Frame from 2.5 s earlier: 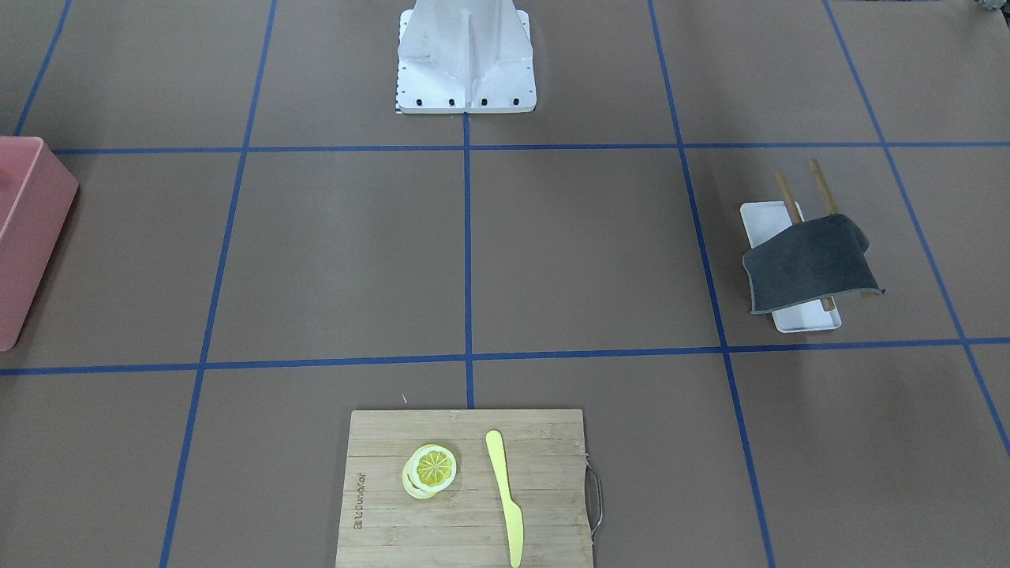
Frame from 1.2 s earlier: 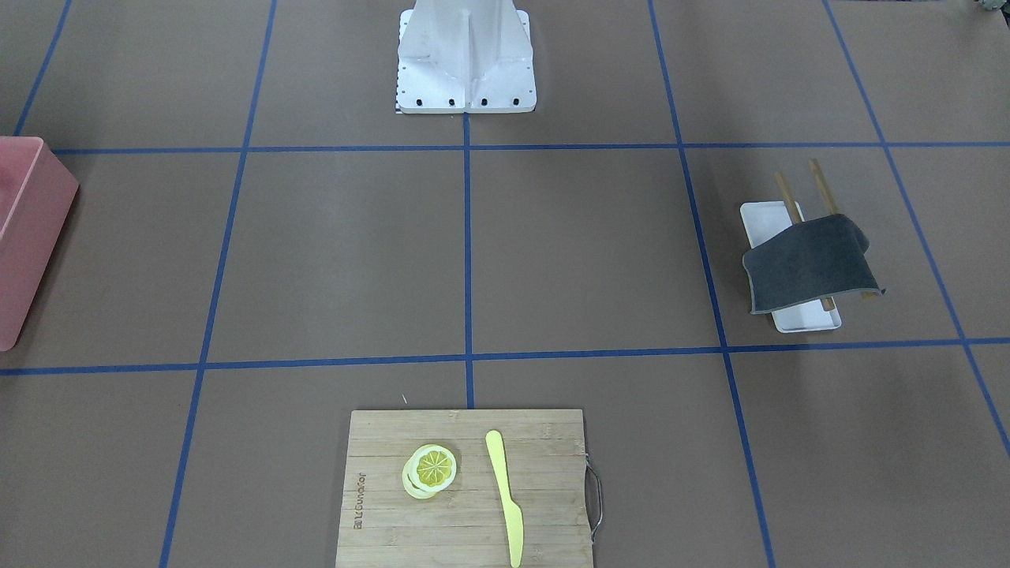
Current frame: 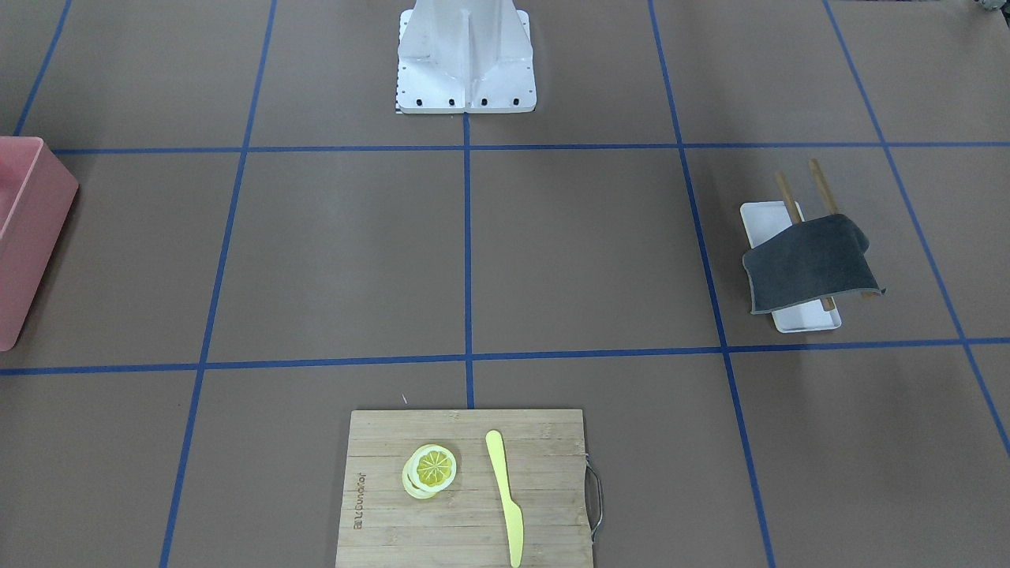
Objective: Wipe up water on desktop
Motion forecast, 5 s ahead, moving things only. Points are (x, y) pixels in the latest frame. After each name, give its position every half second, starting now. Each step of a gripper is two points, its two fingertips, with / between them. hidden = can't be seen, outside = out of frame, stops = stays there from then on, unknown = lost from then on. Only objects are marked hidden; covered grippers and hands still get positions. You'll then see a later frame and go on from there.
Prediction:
robot's left gripper: outside outside outside outside outside outside outside/(974, 251) (907, 250)/(864, 253) (877, 251)/(838, 252) (858, 252)/(849, 252) (855, 247)/(853, 247)

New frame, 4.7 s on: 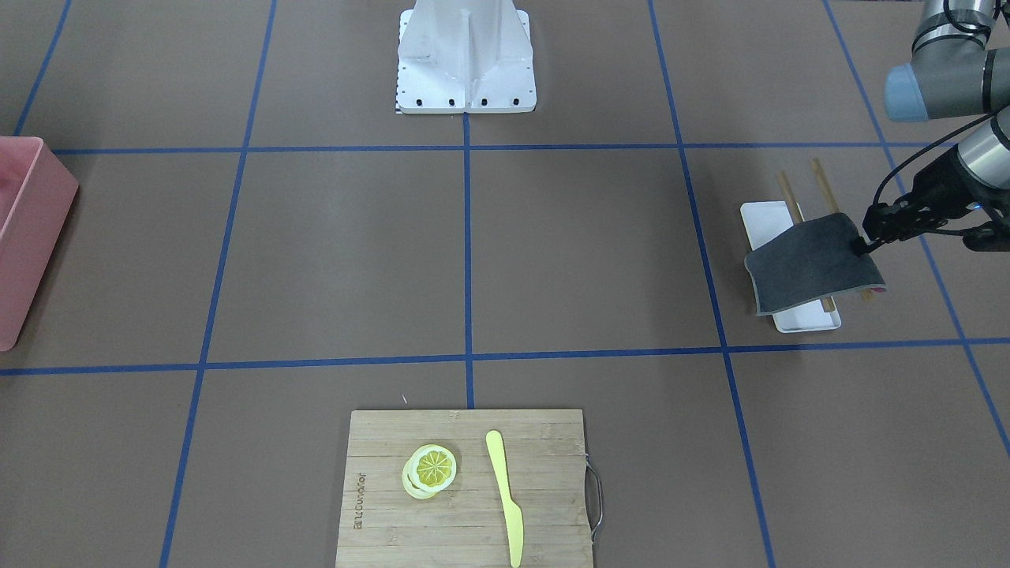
dark grey cloth: (811, 263) (820, 256) (842, 265) (782, 266) (700, 265) (617, 264) (548, 251) (484, 233) (453, 230) (450, 239) (450, 240)
robot's left gripper: (855, 251)/(853, 251) (858, 243)/(857, 243) (888, 247)/(887, 247) (831, 266)/(830, 267) (737, 268)/(737, 269) (640, 254)/(640, 255) (542, 226)/(541, 227) (450, 209)/(449, 210) (446, 215)/(445, 216) stops
robot's right gripper: outside outside outside outside (64, 278)/outside (297, 253)/(242, 306) (414, 217)/(369, 263) (429, 199)/(386, 246) (433, 187)/(390, 235) (441, 173)/(401, 220) (443, 175)/(407, 217)

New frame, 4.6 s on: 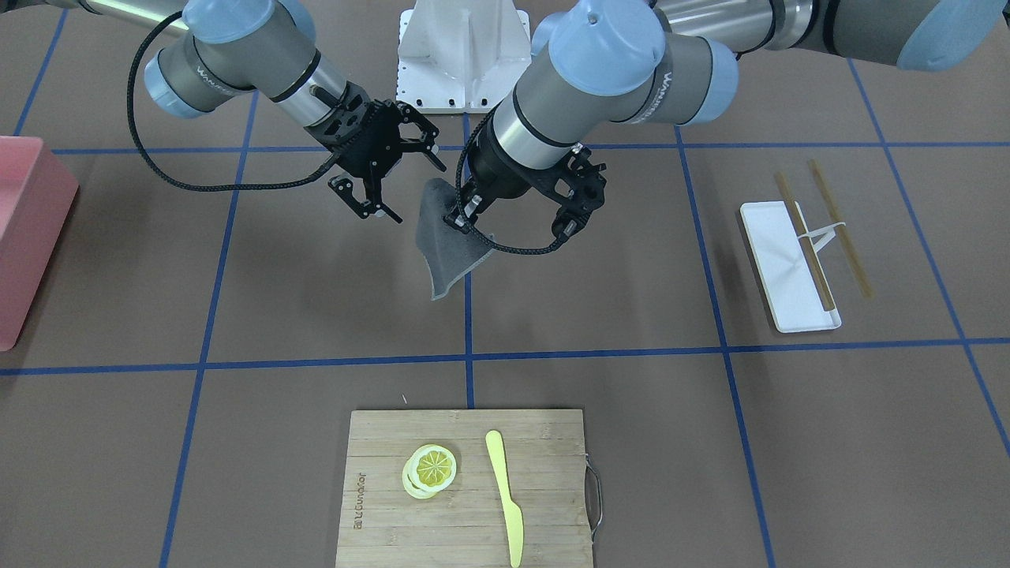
dark grey cloth: (450, 240) (450, 240) (448, 238) (445, 234) (445, 231) (448, 230) (452, 228) (380, 249) (264, 284) (149, 318) (133, 324)
robot's left gripper: (450, 220)/(449, 222) (450, 220)/(449, 222) (450, 219)/(449, 221) (448, 218)/(447, 219) (443, 213)/(442, 214) (447, 215)/(446, 217) (450, 216)/(448, 219) (510, 210)/(485, 242) (614, 223)/(583, 261) (751, 227)/(709, 254) (832, 228)/(778, 247)
robot's right gripper: (442, 172)/(402, 220) (443, 175)/(407, 217) (438, 190)/(422, 209) (441, 183)/(415, 213) (441, 185)/(415, 215) (430, 201)/(429, 203) (433, 200)/(432, 200) (413, 210)/(412, 210) (314, 255)/(313, 256) (149, 282)/(148, 283) (56, 296)/(55, 297)

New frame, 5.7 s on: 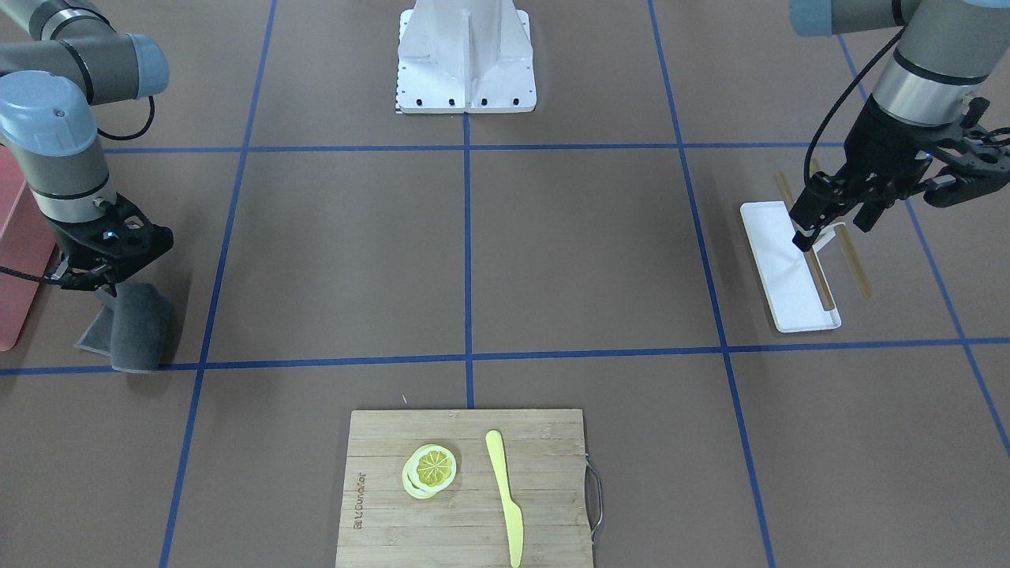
dark grey cloth: (129, 327) (182, 286) (250, 233) (277, 219) (258, 250) (226, 290) (201, 319) (205, 307) (219, 281) (260, 214) (281, 229)
robot's left gripper: (857, 230)/(800, 248) (873, 235)/(815, 252) (882, 241)/(824, 261) (881, 242)/(822, 262) (879, 243)/(821, 262) (878, 243)/(820, 262) (878, 242)/(820, 261) (896, 237)/(835, 254) outside/(943, 221) outside outside
robot's right gripper: (118, 291)/(117, 291) (205, 247)/(204, 248) (273, 189)/(272, 190) (280, 186)/(279, 187) (234, 246)/(233, 247) (185, 304)/(184, 305) (149, 331)/(148, 332) (167, 311)/(166, 312) (203, 256)/(203, 257) (253, 181)/(253, 182) (303, 195)/(303, 196)

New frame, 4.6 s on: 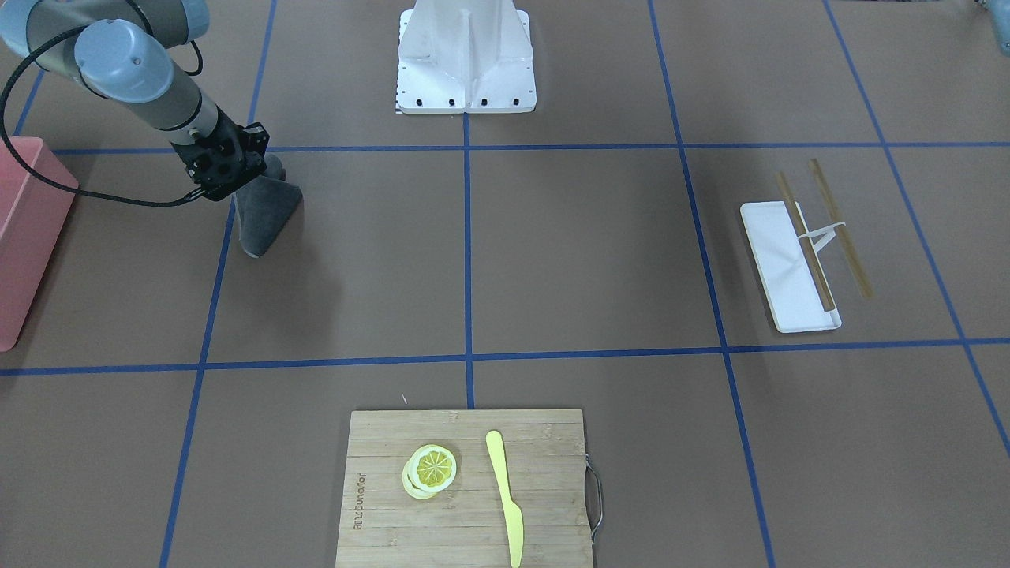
dark grey cloth: (265, 207) (283, 232) (296, 259) (232, 317) (158, 372) (25, 407) hidden hidden hidden hidden hidden
robot's right gripper: (259, 176)/(258, 176) (307, 204)/(306, 204) (289, 279)/(288, 280) (224, 338)/(223, 338) (127, 379)/(125, 379) outside outside outside outside outside outside

